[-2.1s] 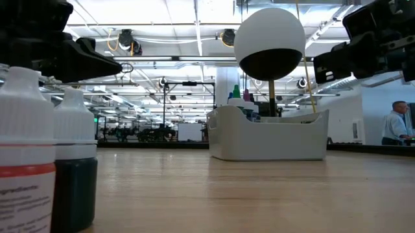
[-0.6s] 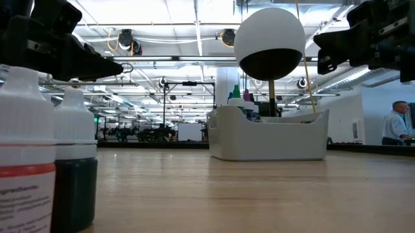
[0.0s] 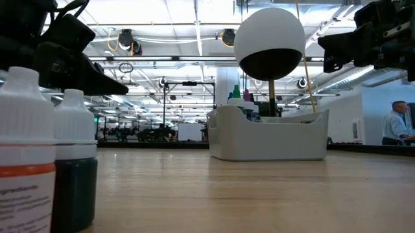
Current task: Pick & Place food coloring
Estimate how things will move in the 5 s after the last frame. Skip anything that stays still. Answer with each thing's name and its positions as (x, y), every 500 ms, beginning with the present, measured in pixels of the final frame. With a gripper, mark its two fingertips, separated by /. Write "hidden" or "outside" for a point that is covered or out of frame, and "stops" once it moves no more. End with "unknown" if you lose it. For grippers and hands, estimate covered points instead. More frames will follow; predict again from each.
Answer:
red food coloring bottle: hidden hidden hidden hidden hidden hidden hidden hidden (267, 0) (294, 69) (295, 108)
robot's left gripper: (130, 91)/(128, 91) (137, 79)/(136, 78) (122, 35)/(115, 30) (90, 66)/outside (90, 139)/outside (80, 133)/outside (50, 144)/(23, 144) outside outside (308, 71)/(308, 71) (299, 102)/(299, 103)
robot's right gripper: (321, 44)/(321, 44) (321, 45)/(321, 45) (324, 48)/(324, 48) (328, 44)/(328, 44) (327, 45)/(327, 45) (327, 45)/(327, 45) (327, 45)/(327, 45) (327, 45)/(327, 45) (327, 42)/(327, 42) (328, 34)/(327, 34) (328, 29)/(328, 29)

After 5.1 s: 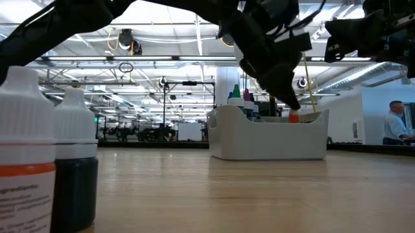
robot's left gripper: (300, 107)/(301, 109) (302, 112)/(303, 113) (300, 128)/(300, 129) (304, 125)/(306, 127) (302, 125)/(303, 127) (296, 126)/(297, 128) stops

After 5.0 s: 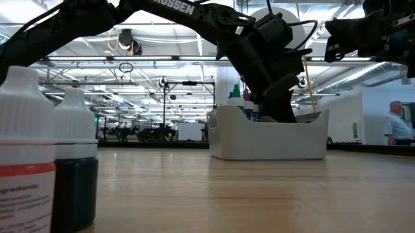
robot's left gripper: (294, 129)/(297, 130) (293, 130)/(295, 131) (293, 131)/(296, 131) (293, 130)/(297, 131) (298, 124)/(303, 125) (301, 8)/(303, 2) outside outside (144, 14)/(143, 13) (129, 60)/(127, 59) (130, 62)/(129, 61)
robot's right gripper: (328, 29)/(328, 29) (328, 29)/(328, 29) (328, 29)/(328, 29) (328, 29)/(328, 29) (328, 29)/(328, 29) (328, 30)/(328, 30) (328, 30)/(328, 30) (328, 31)/(328, 31) (327, 32)/(327, 32) (324, 41)/(324, 41) (308, 18)/(308, 18)

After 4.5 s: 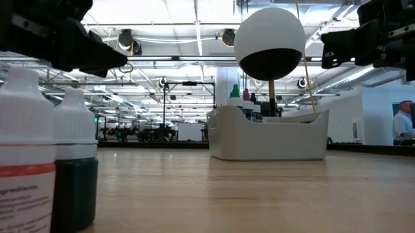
orange food coloring bottle: (21, 160) (21, 160) (21, 160) (21, 160) (21, 160) (21, 160) (21, 160) (21, 160) (16, 160) (7, 160) (4, 161)
robot's left gripper: (129, 60)/(127, 59) (130, 62)/(129, 61) (132, 63)/(131, 62) (131, 65)/(130, 65) (131, 66)/(130, 65) (131, 66)/(129, 66) (131, 66)/(130, 66) (131, 66)/(130, 66) (136, 69)/(135, 68) stops
robot's right gripper: (324, 41)/(324, 41) (308, 18)/(308, 18) outside outside outside/(47, 5) (92, 63)/(48, 83) (89, 69)/(50, 84) (65, 64)/(37, 74) (90, 141)/(60, 138) (85, 135)/(66, 133) (77, 118)/(55, 119)

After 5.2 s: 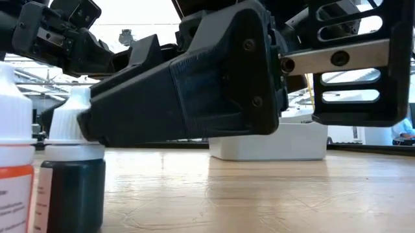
dark green food coloring bottle: (73, 163) (78, 166) (76, 165) (143, 135) (215, 96) (273, 71) (273, 100) (275, 121) (275, 126) (277, 119) (283, 105)
robot's right gripper: (75, 111)/(51, 113) (72, 103)/(45, 106) (65, 105)/(52, 107) (140, 74)/(134, 75) (235, 32)/(233, 32) (272, 65)/(273, 65) (270, 95)/(271, 95) (269, 114)/(270, 113) (269, 119)/(269, 118) (269, 113)/(269, 112) (279, 93)/(280, 92)

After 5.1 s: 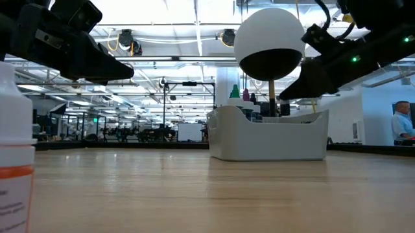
dark green food coloring bottle: (285, 102) (284, 114) (285, 119) (286, 125) (286, 126) hidden hidden hidden hidden hidden hidden
robot's right gripper: (280, 96)/(281, 96) (278, 108)/(280, 108) (279, 112)/(281, 111) (279, 117)/(281, 116) (279, 117)/(280, 117) (274, 118)/(275, 118) stops

